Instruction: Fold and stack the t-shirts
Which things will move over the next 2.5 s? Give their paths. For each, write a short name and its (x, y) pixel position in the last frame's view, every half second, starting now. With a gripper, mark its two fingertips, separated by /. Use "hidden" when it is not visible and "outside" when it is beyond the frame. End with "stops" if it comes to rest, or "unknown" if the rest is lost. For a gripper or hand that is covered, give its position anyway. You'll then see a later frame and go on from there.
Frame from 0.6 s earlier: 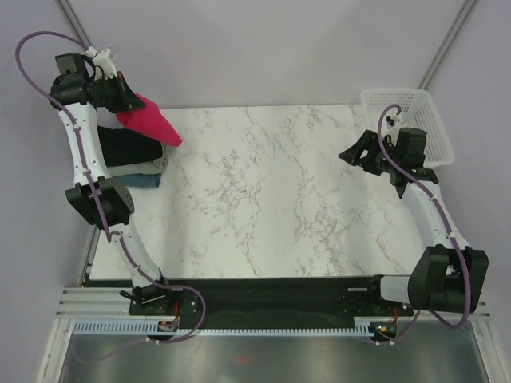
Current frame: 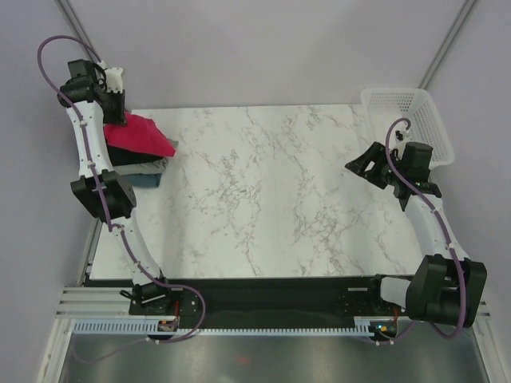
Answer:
red folded t-shirt: (136, 135) (125, 131) (120, 132) stops
robot's left gripper: (125, 124)/(125, 124) (109, 117)/(109, 117) (112, 115)/(112, 115) (103, 125)/(116, 129) (134, 89)/(164, 96) (175, 131)/(199, 133)
robot's right gripper: (347, 166)/(360, 174) (347, 166)/(361, 174) (350, 165)/(363, 173) (351, 165)/(364, 173) (354, 161)/(373, 169) (382, 158)/(407, 170)

